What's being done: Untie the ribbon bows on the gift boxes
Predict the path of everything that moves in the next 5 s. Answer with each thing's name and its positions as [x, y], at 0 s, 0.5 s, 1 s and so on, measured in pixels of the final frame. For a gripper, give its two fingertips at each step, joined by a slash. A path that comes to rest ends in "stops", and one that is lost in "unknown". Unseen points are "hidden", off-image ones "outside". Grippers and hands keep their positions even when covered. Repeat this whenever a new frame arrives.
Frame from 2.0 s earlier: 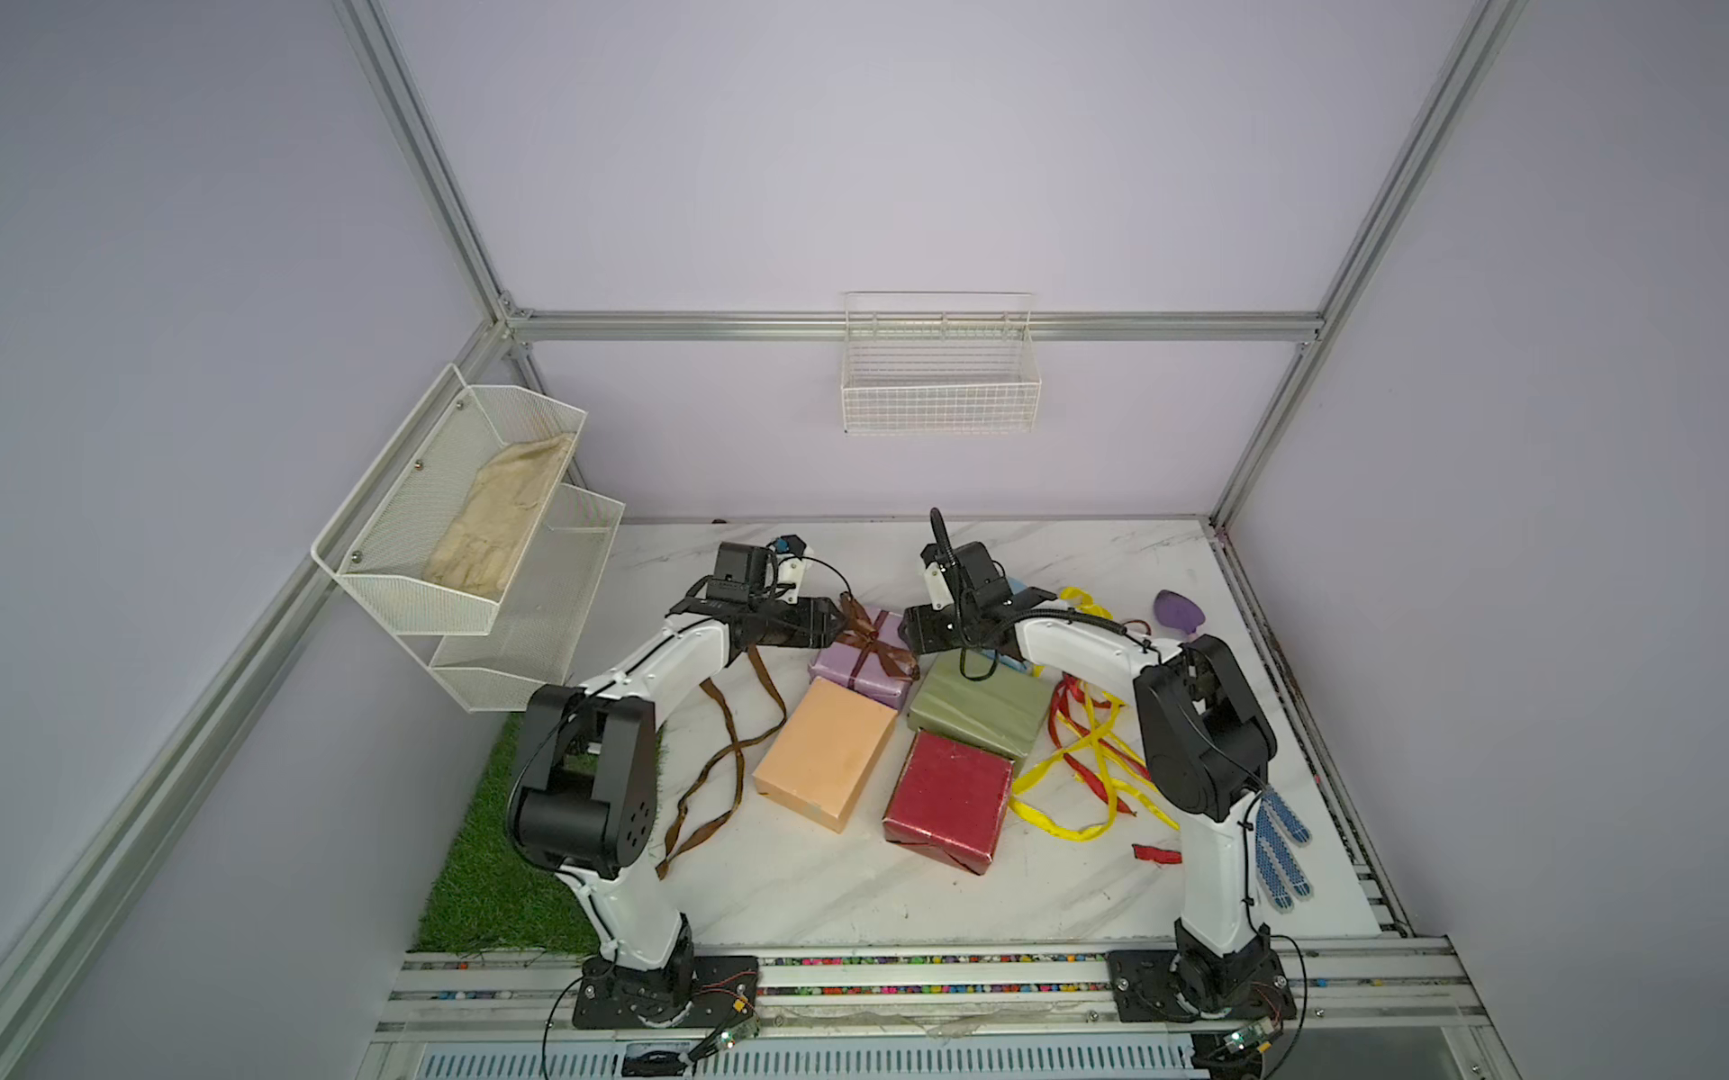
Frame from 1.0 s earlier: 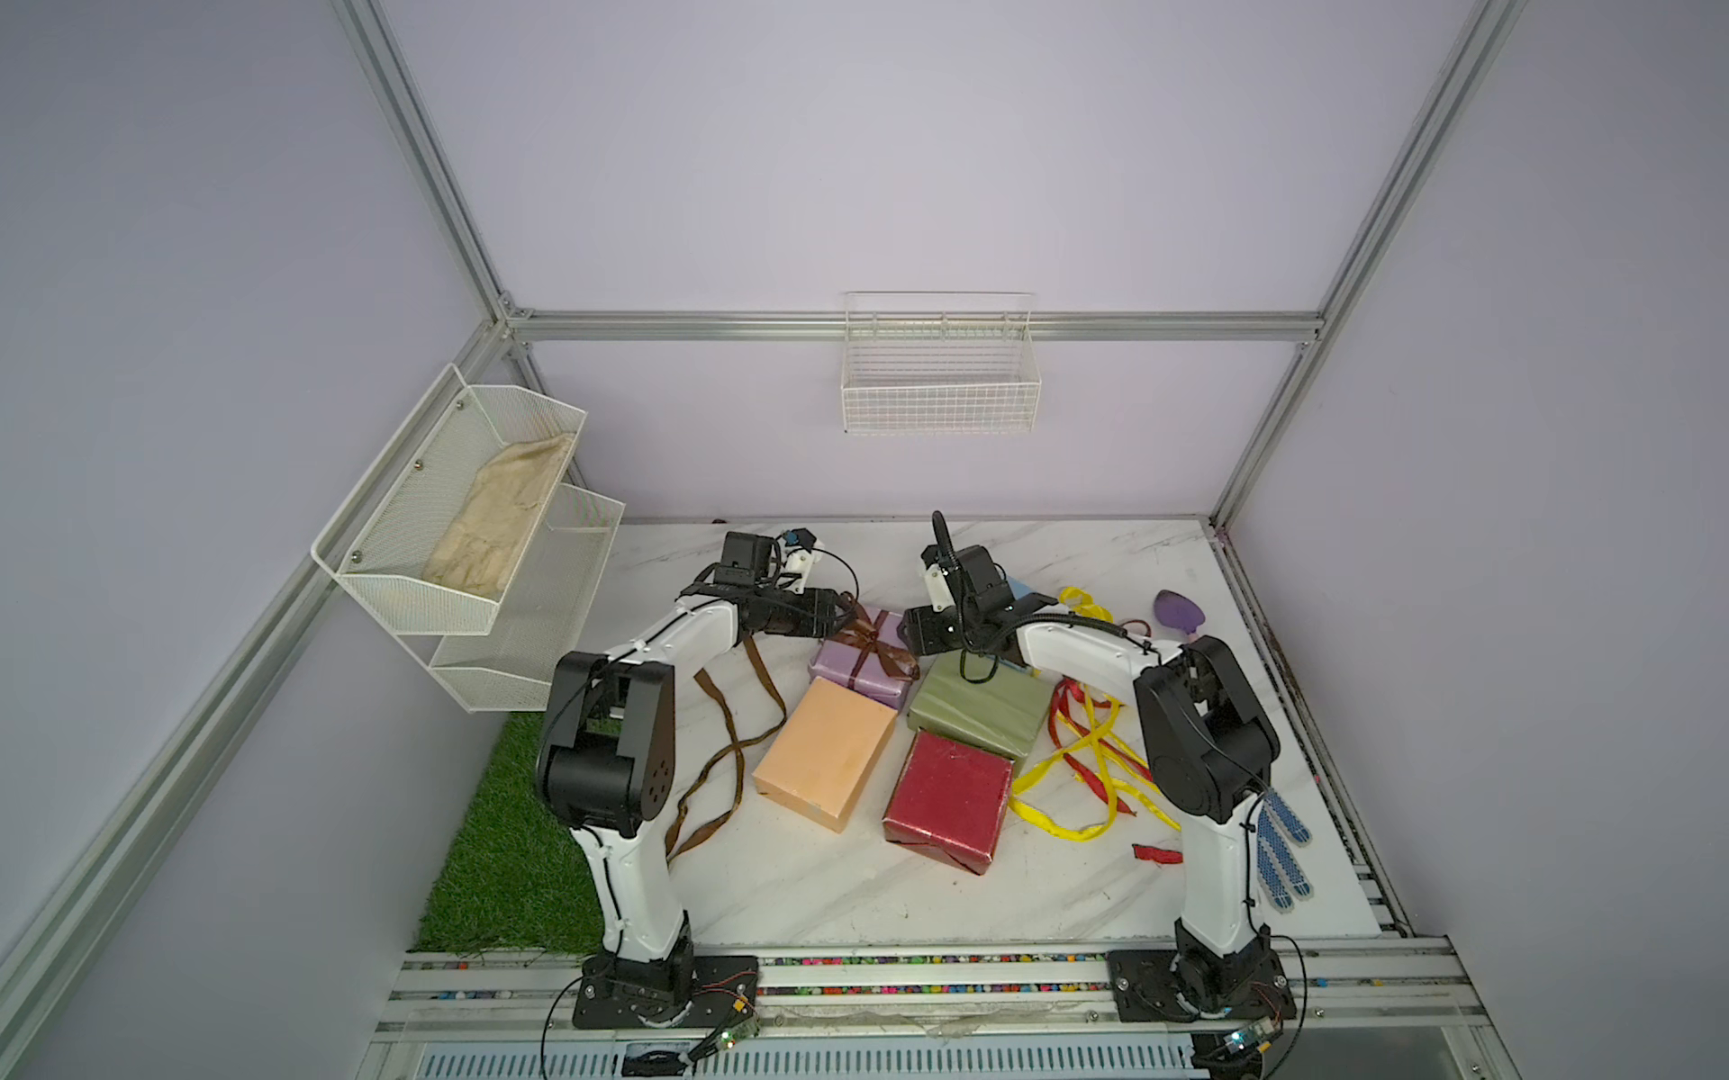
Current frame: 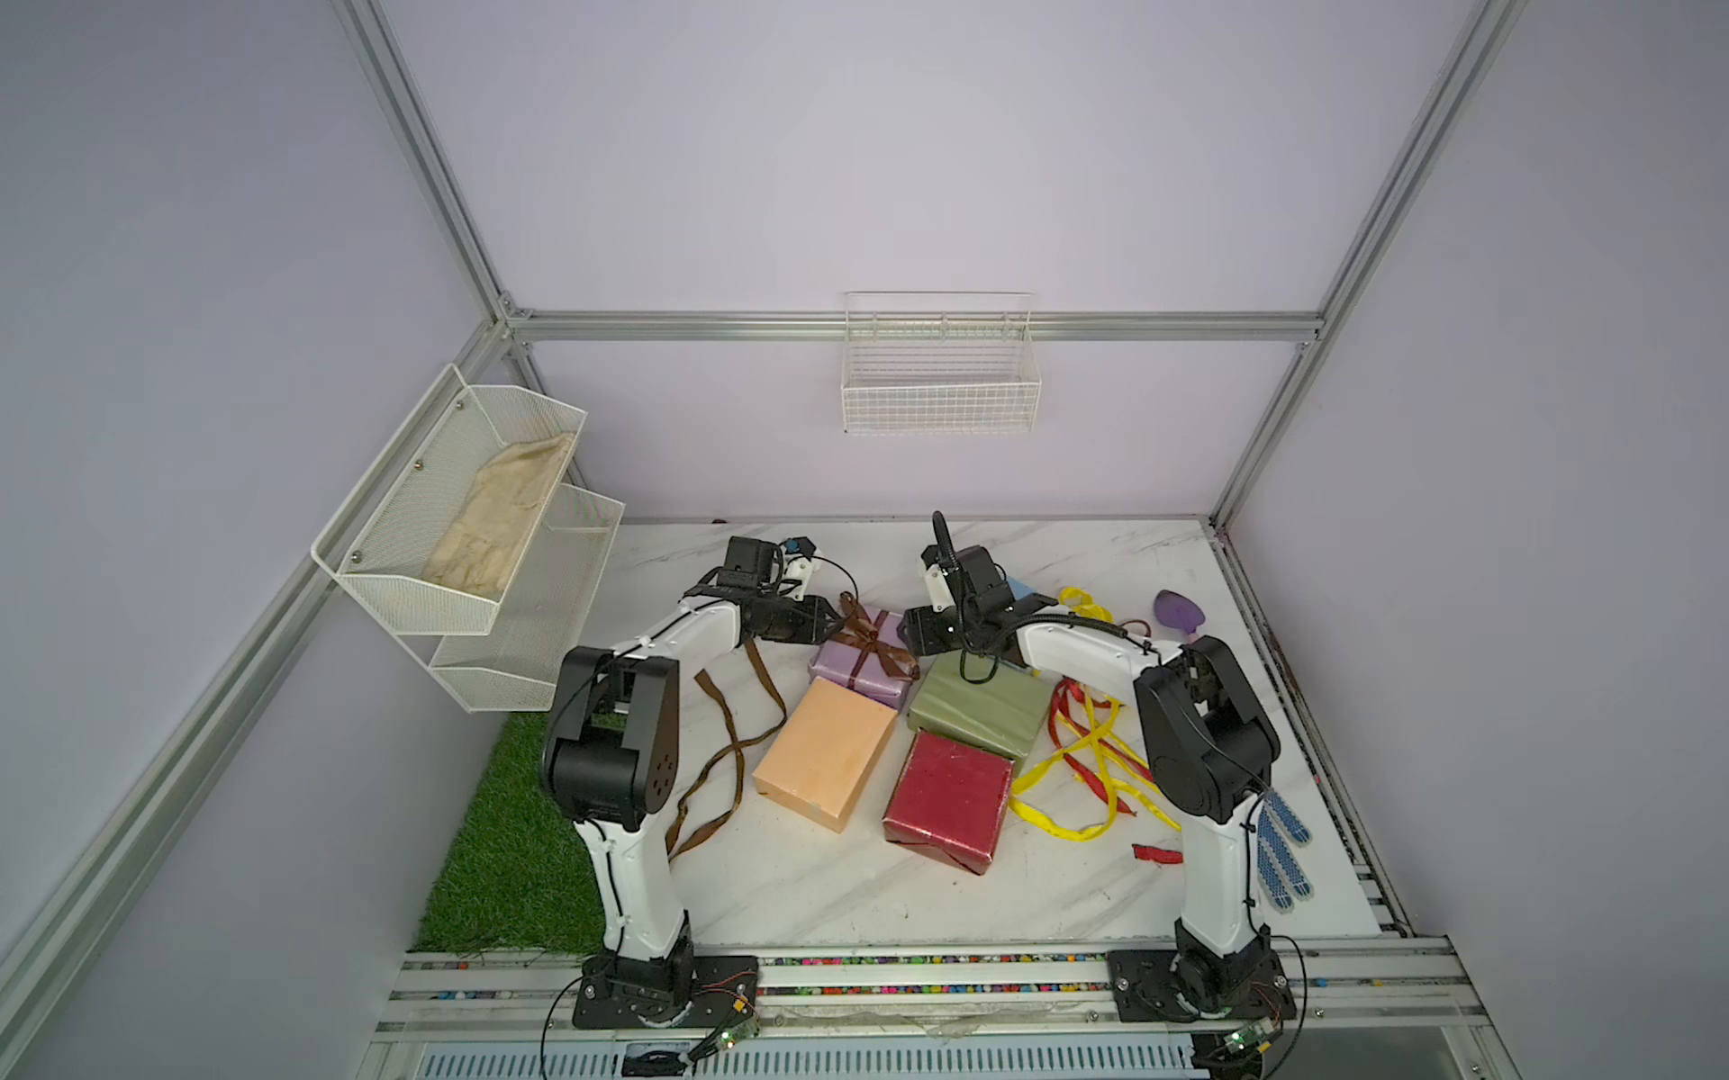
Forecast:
robot's left gripper: [829, 623]/[843, 623] [834, 622]/[834, 622] [822, 570]/[822, 570] [785, 519]/[785, 519] [770, 539]/[770, 539] [750, 583]/[754, 582] [740, 607]/[776, 601] [833, 635]/[859, 641] [850, 660]/[875, 668] [848, 658]/[875, 664] [856, 648]/[867, 651]

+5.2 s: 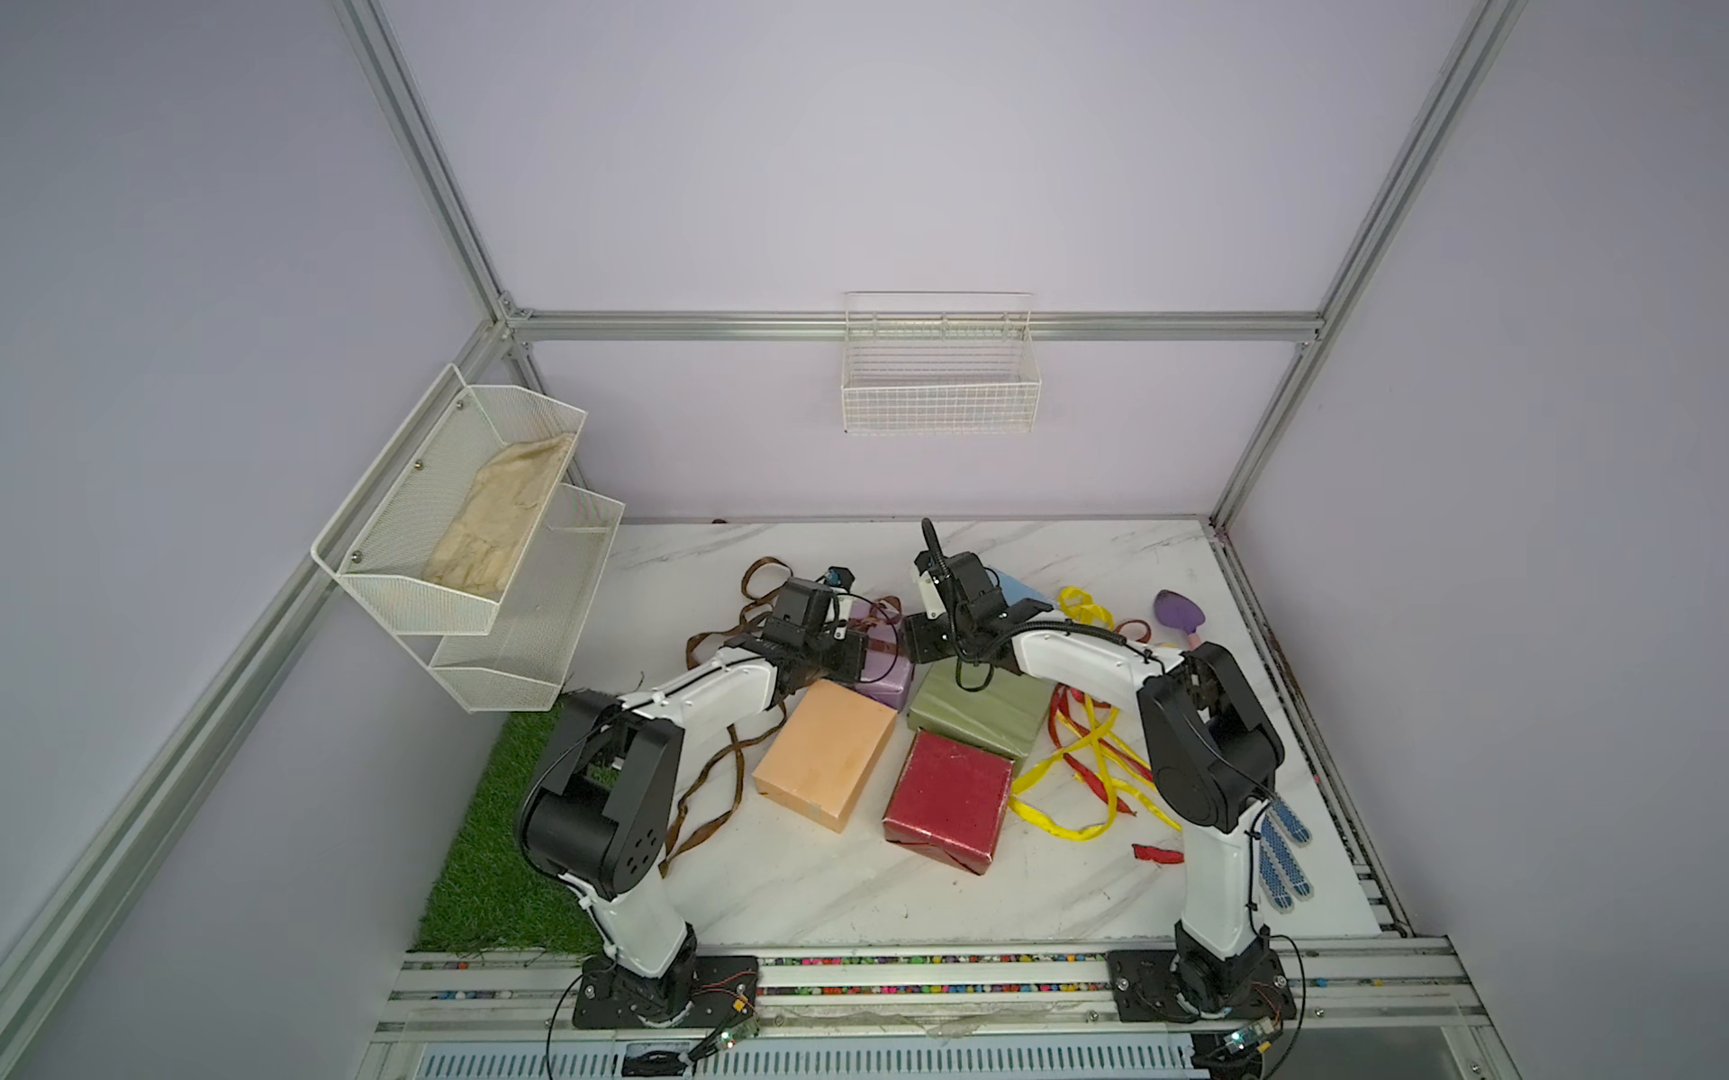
brown satin ribbon: [848, 634] [851, 636] [855, 638] [856, 642] [856, 643] [858, 643] [860, 643] [864, 643] [874, 647] [882, 651] [886, 653]
robot's left gripper: [861, 650]/[861, 650] [873, 684]/[873, 684] [897, 749]/[904, 753] [881, 731]/[899, 741] [838, 650]/[858, 652] stops
robot's right gripper: [897, 639]/[925, 632] [890, 630]/[921, 623] [887, 627]/[918, 620] [888, 629]/[918, 621] [892, 629]/[916, 619] [875, 663]/[891, 653] [872, 666]/[885, 657] [887, 671]/[888, 671] [950, 693]/[951, 693] [968, 734]/[968, 734] [950, 751]/[950, 751]

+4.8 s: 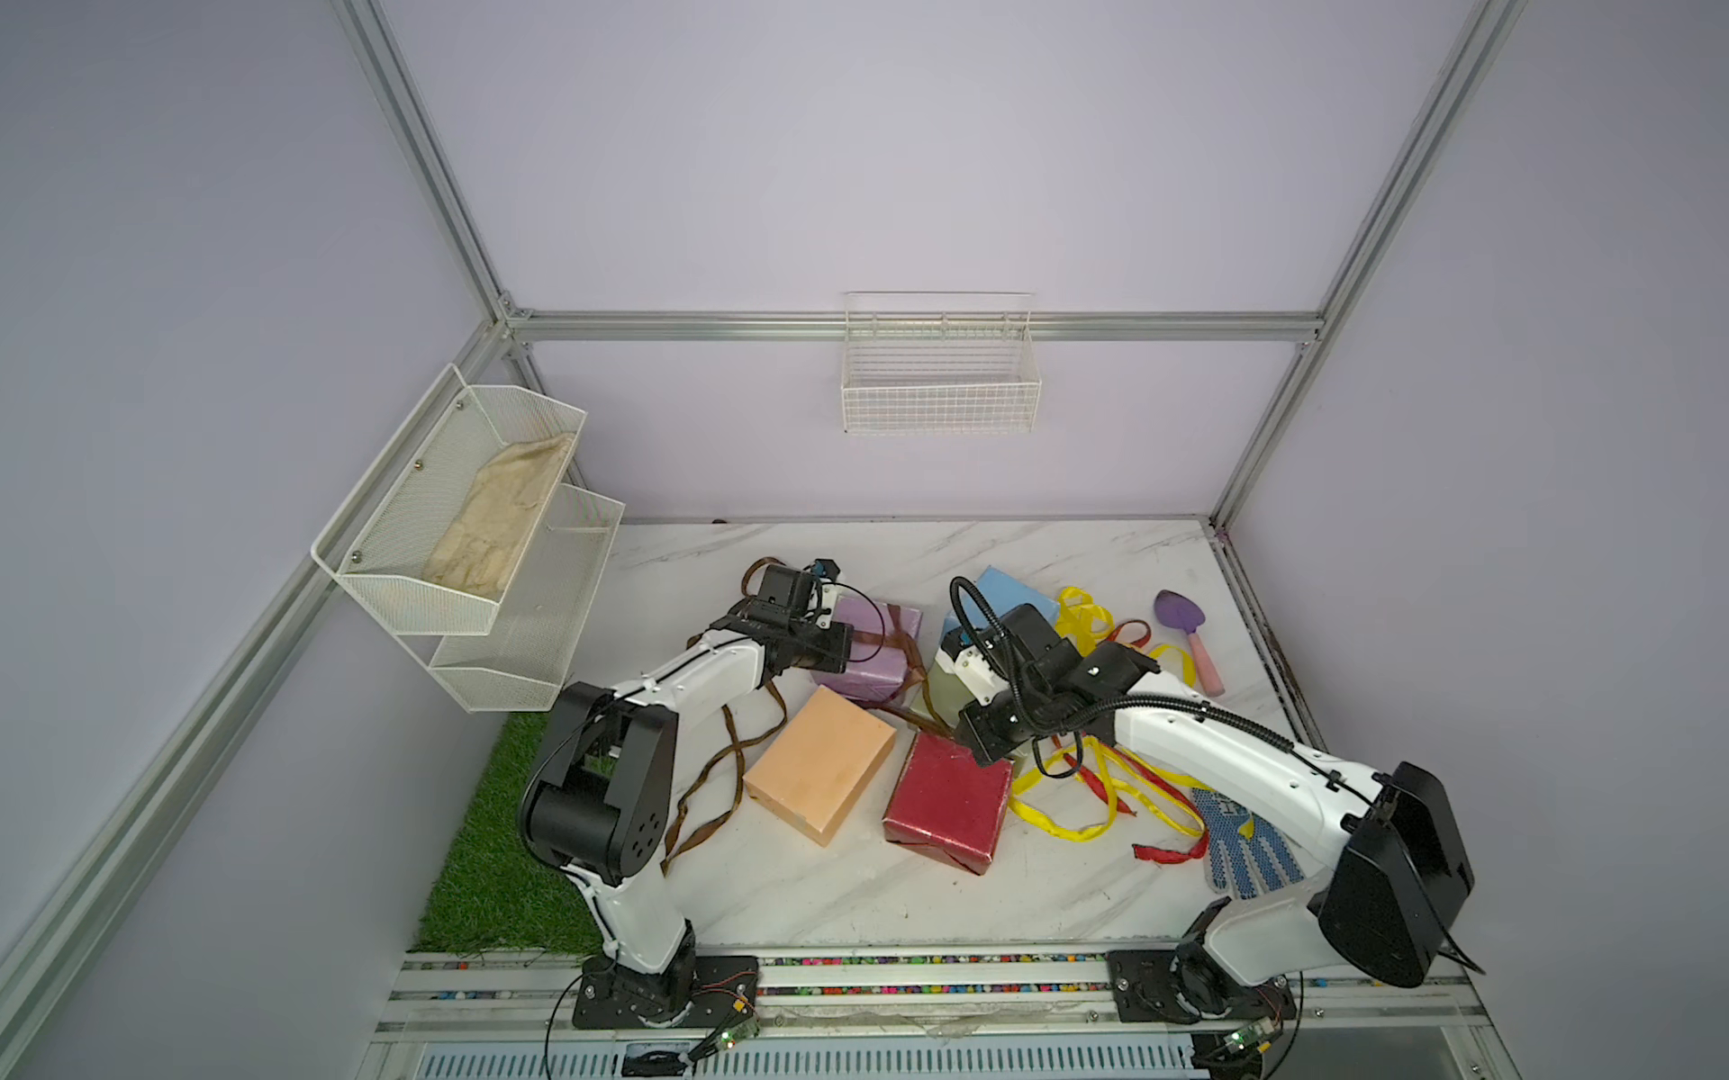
brown satin ribbon: [886, 653] [888, 655] [892, 661] [894, 664] [894, 664] [894, 664] [895, 669] [897, 675] [891, 705] stops
robot's right gripper: [956, 740]/[957, 740] [945, 773]/[950, 769] [943, 755]/[965, 740] [956, 710]/[984, 694] [923, 705]/[942, 695] [924, 701]/[933, 696] [928, 692]/[928, 692] [914, 716]/[918, 712] [895, 712]/[911, 698] [866, 644]/[879, 631] [853, 634]/[864, 620]

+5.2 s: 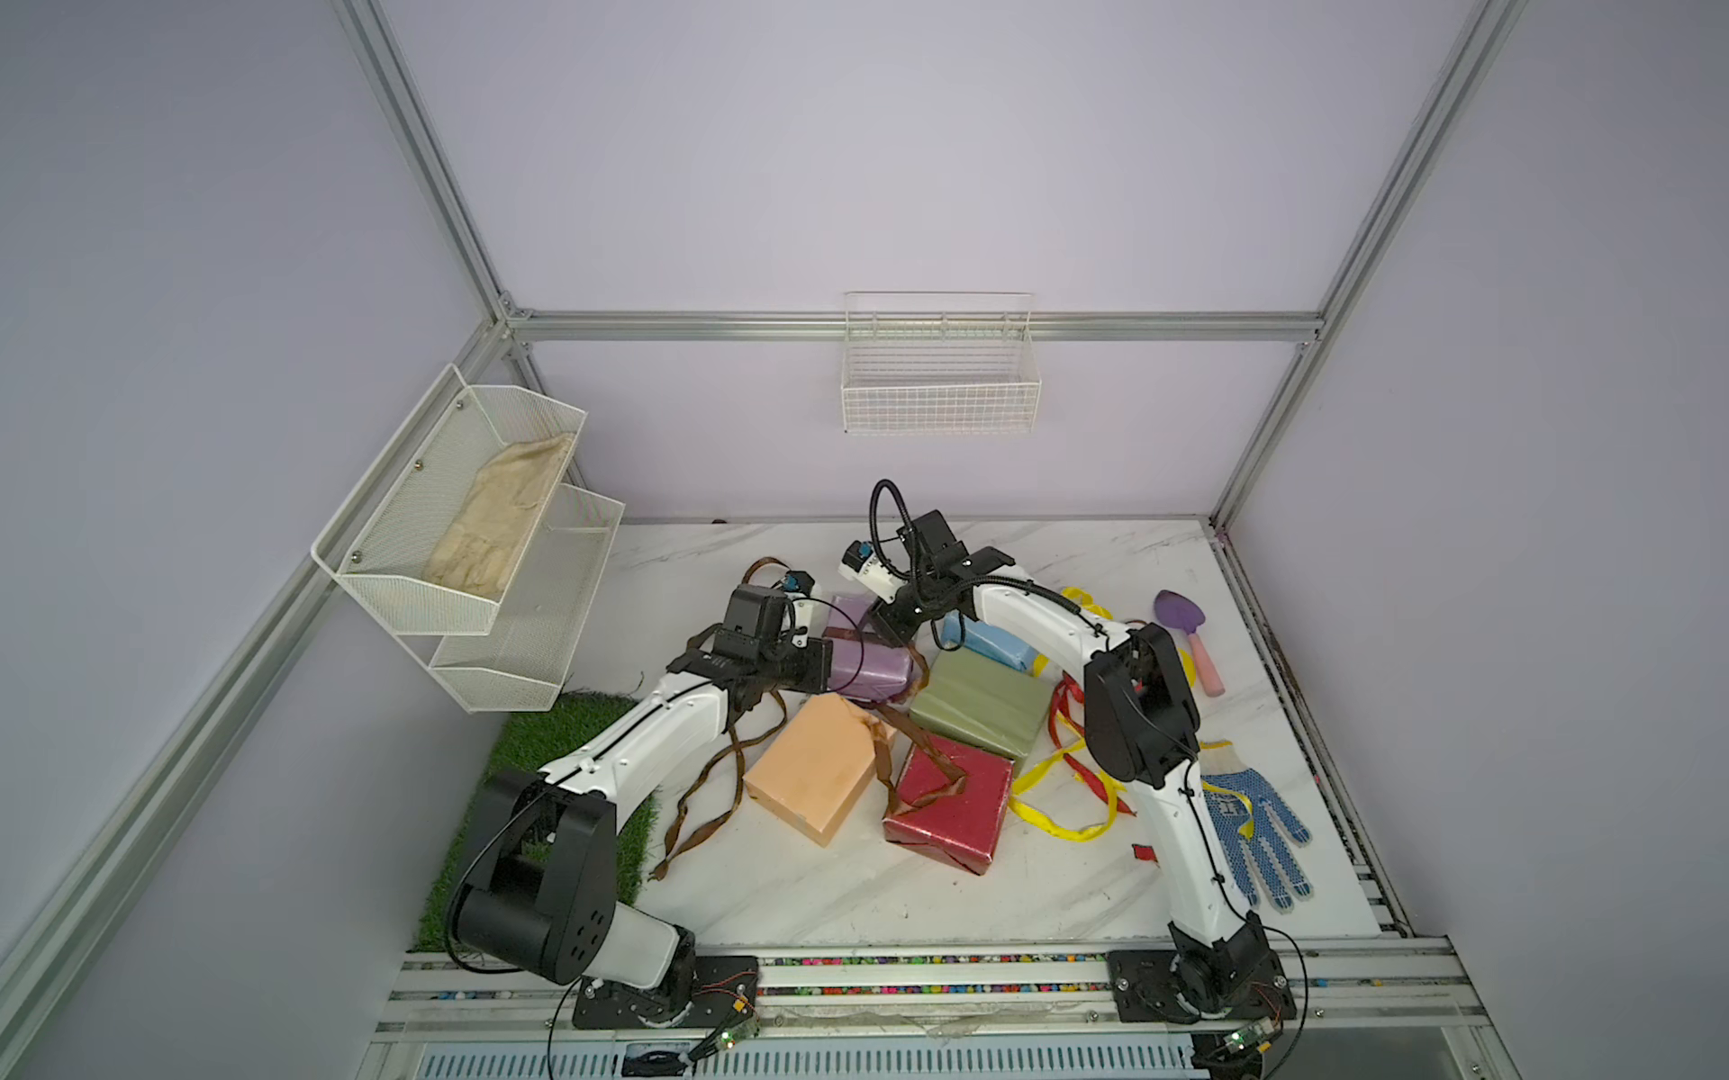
brown satin ribbon: [891, 705] [891, 705] [891, 705] [891, 705] [894, 702] [902, 694] [900, 624] [904, 591] [942, 560] [1025, 515] [1132, 499]
robot's left gripper: [830, 657]/[830, 657] [831, 660]/[831, 660] [836, 657]/[836, 657] [835, 655]/[835, 655] [840, 645]/[840, 645] [849, 641]/[849, 641] [851, 639]/[851, 639] stops
robot's right gripper: [854, 636]/[865, 621] [864, 646]/[873, 629] [858, 653]/[868, 635] [866, 636]/[869, 631] [864, 637]/[864, 637] [861, 627]/[861, 627] [865, 532]/[865, 532] [899, 435]/[899, 435] [997, 355]/[997, 355] [1101, 262]/[1102, 262] [1306, 147]/[1306, 147]

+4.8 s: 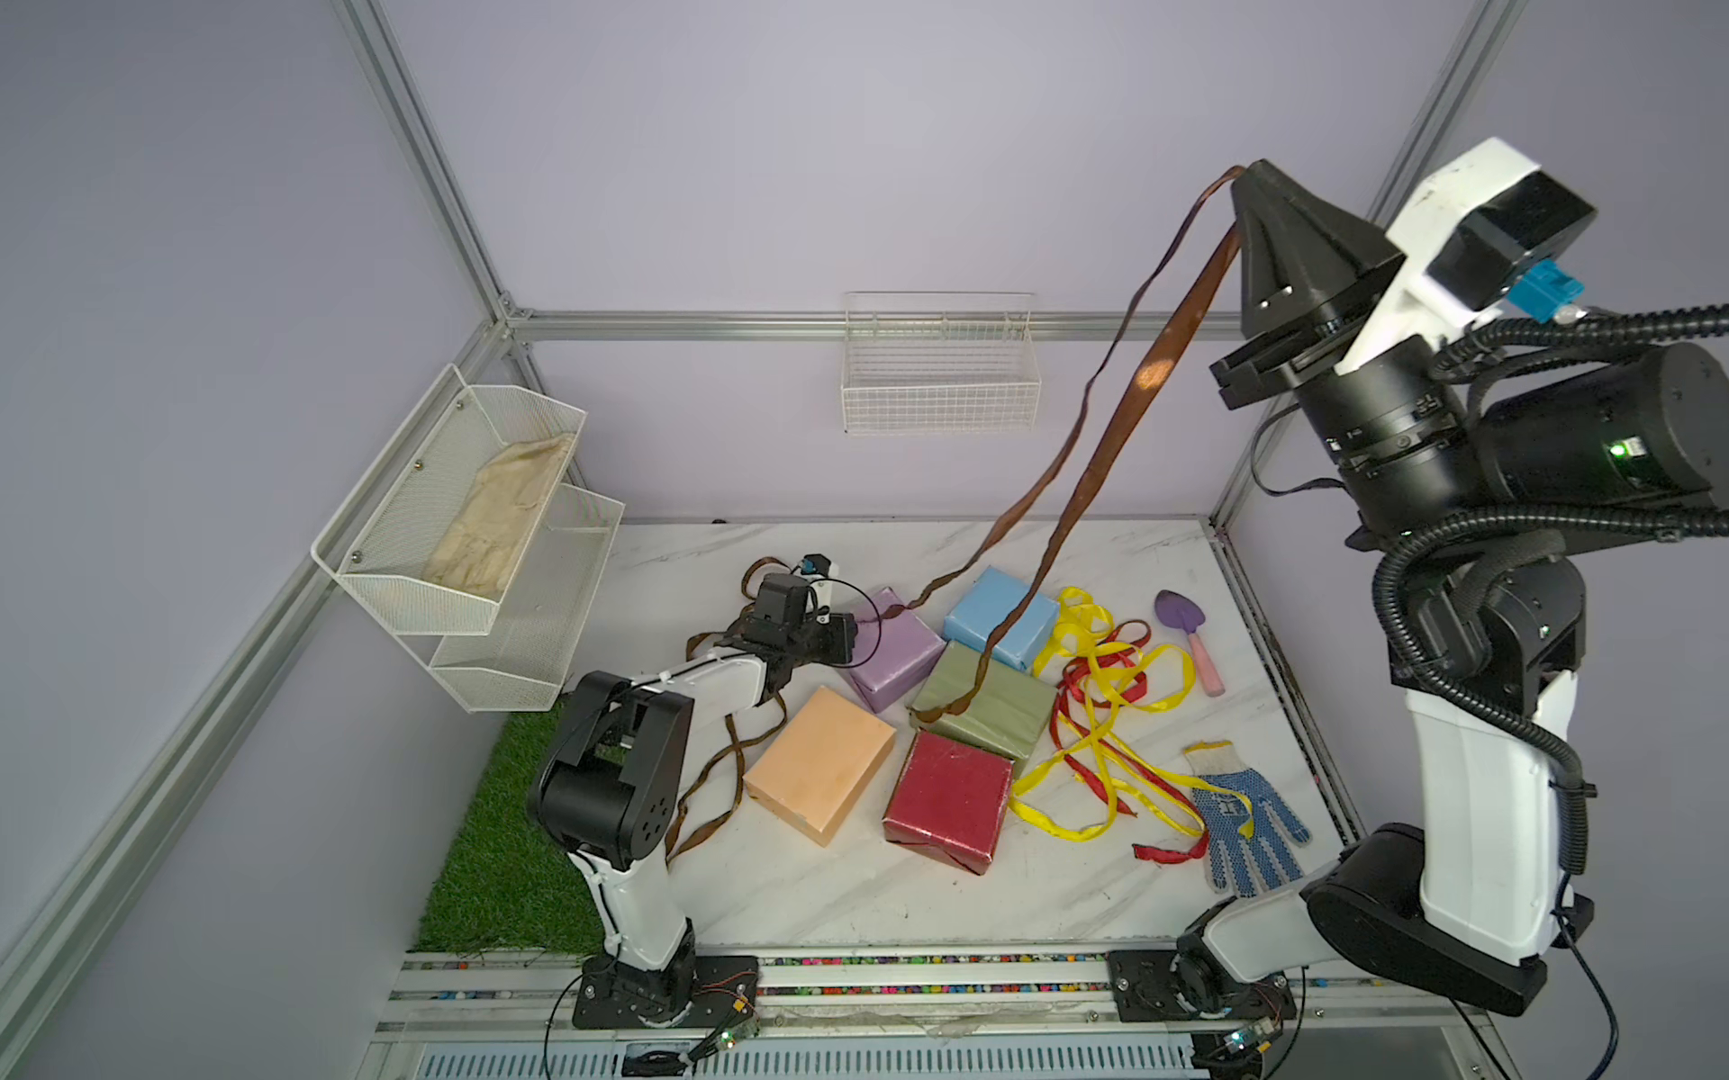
brown satin ribbon: [1081, 486] [1135, 537] [1097, 592] [1091, 642] [1098, 691] [1092, 720] stops
robot's left gripper: [856, 630]/[856, 630] [856, 628]/[856, 628] [853, 632]/[853, 632] [842, 615]/[844, 615] [801, 611]/[817, 613] [747, 628]/[795, 632] [716, 653]/[783, 656] [698, 657]/[764, 657] [682, 655]/[748, 653] [679, 652]/[744, 652] [671, 663]/[736, 663]
robot's right gripper: [1238, 177]/[1239, 176] [1298, 155]/[1299, 154] [1169, 314]/[1169, 314] [1198, 456]/[1199, 456] [1166, 512]/[1166, 512] [1174, 569]/[1175, 569] [1134, 618]/[1134, 618] [1112, 646]/[1116, 647] [1084, 639]/[1137, 648] [1082, 637]/[1138, 644] [1090, 675]/[1147, 679]

